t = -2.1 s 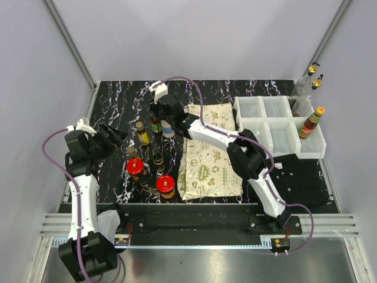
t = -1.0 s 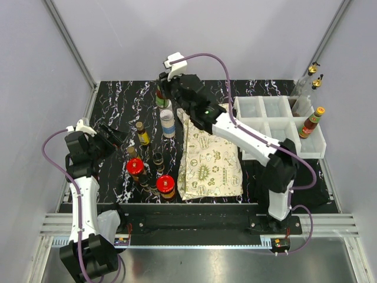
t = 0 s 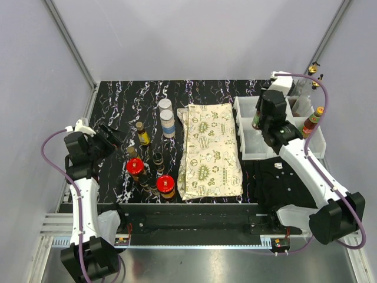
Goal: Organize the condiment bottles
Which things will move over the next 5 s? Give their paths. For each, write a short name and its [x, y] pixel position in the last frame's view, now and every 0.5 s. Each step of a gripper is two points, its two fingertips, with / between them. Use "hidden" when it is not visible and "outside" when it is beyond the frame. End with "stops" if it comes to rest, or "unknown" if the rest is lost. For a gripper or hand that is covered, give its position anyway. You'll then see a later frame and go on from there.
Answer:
green-labeled sauce bottle: [260, 116] [278, 117] hidden hidden hidden hidden hidden hidden hidden [310, 134] [310, 134]
robot's right gripper: [266, 95]/[274, 97] [298, 103]/[306, 107] [327, 111]/[334, 117] [323, 116]/[329, 121] [324, 120]/[330, 125] [317, 123]/[323, 129] [314, 120]/[326, 131] [308, 114]/[324, 129] [288, 109]/[305, 122] [210, 112]/[229, 112] [165, 163]/[179, 148]

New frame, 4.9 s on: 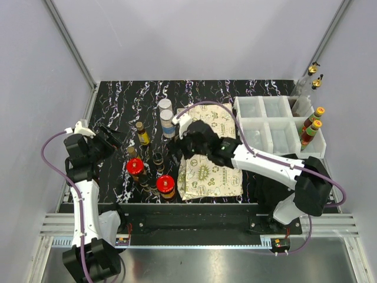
red-lidded jar: [166, 187] [166, 187] [166, 187] [168, 187] [170, 184] [175, 173] [182, 146] hidden hidden [272, 97] [272, 98]
robot's right gripper: [168, 156]/[182, 143] [159, 188]/[168, 170] [162, 192]/[171, 174] [162, 194]/[171, 177] [165, 188]/[174, 174] [170, 178]/[180, 164] [183, 141]/[197, 131] [245, 96]/[263, 96] [265, 79]/[281, 83] [270, 89]/[284, 94] [269, 92]/[282, 98]

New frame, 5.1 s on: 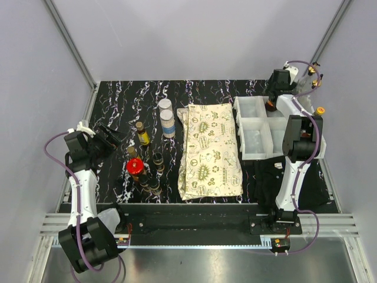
robot's left gripper: [116, 147]/[126, 134] [115, 147]/[125, 134] [115, 147]/[125, 134] [114, 145]/[124, 133] [113, 145]/[124, 133] [110, 139]/[125, 129] [103, 139]/[119, 129] [89, 151]/[105, 136] [88, 156]/[104, 139] stops
robot's right gripper: [270, 90]/[283, 96] [268, 89]/[283, 96] [269, 81]/[285, 90] [265, 68]/[284, 76] [214, 98]/[233, 96] [160, 149]/[172, 134] [137, 179]/[145, 161] [131, 174]/[141, 157] [131, 177]/[140, 160] [131, 176]/[138, 162] [129, 176]/[137, 162]

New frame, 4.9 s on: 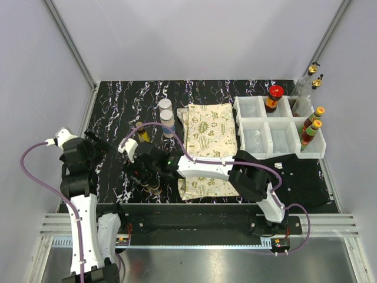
red-lidded jar: [136, 170] [134, 165] [138, 155] [162, 133] [207, 119] [259, 107] [281, 103] [278, 105] [277, 107] stops
robot's left gripper: [89, 157]/[105, 141] [91, 157]/[106, 141] [91, 157]/[106, 141] [92, 156]/[107, 141] [94, 156]/[109, 141] [95, 155]/[110, 140] stops
robot's right gripper: [129, 176]/[137, 163] [131, 174]/[139, 160] [128, 164]/[137, 148] [150, 139]/[163, 125] [214, 100]/[231, 95] [274, 89]/[292, 93] [278, 95]/[292, 101] [276, 93]/[290, 100] [273, 98]/[287, 104] [272, 102]/[285, 108] [271, 101]/[288, 109]

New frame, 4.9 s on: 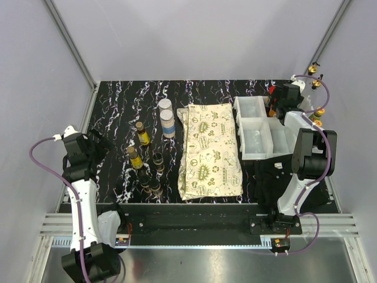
small yellow-labeled bottle: [135, 158] [135, 158] [135, 158] [135, 158] [135, 158] [135, 158] [135, 158] [136, 158] [134, 144] [153, 125] [198, 108]
robot's left gripper: [97, 155]/[111, 140] [98, 155]/[112, 140] [112, 151]/[127, 140] [121, 153]/[136, 145] [121, 152]/[134, 146] [124, 152]/[135, 147] [126, 151]/[136, 146] [129, 150]/[135, 148] [122, 141]/[128, 139] [139, 113]/[145, 112] [193, 95]/[199, 96]
robot's right gripper: [271, 102]/[287, 109] [273, 94]/[291, 102] [259, 93]/[277, 101] [231, 104]/[249, 108] [210, 116]/[228, 116] [200, 123]/[217, 121] [199, 124]/[216, 121] [201, 122]/[219, 120] [207, 122]/[226, 119] [228, 104]/[250, 105] [269, 91]/[293, 101]

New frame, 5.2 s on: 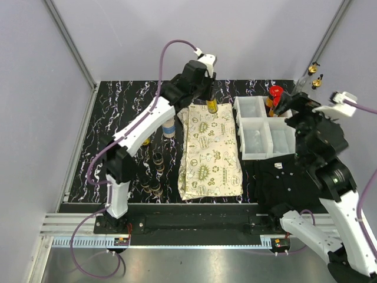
small yellow-labeled bottle: [211, 103] [238, 102] [253, 108] hidden hidden hidden hidden hidden hidden hidden [246, 106]
robot's left gripper: [208, 89]/[213, 91] [242, 91]/[247, 94] [254, 99]/[259, 103] [251, 103]/[255, 106] [244, 98]/[249, 101] [243, 97]/[248, 100] [243, 99]/[247, 102] [245, 103]/[250, 106] [241, 99]/[254, 109] [239, 92]/[255, 104] [198, 89]/[220, 98]
robot's right gripper: [283, 92]/[307, 103] [286, 96]/[310, 106] [287, 99]/[312, 108] [283, 102]/[307, 111] [282, 103]/[306, 112] [280, 104]/[305, 112] [279, 104]/[303, 112] [279, 104]/[303, 112] [278, 105]/[303, 113] [277, 104]/[302, 112] [252, 104]/[275, 109]

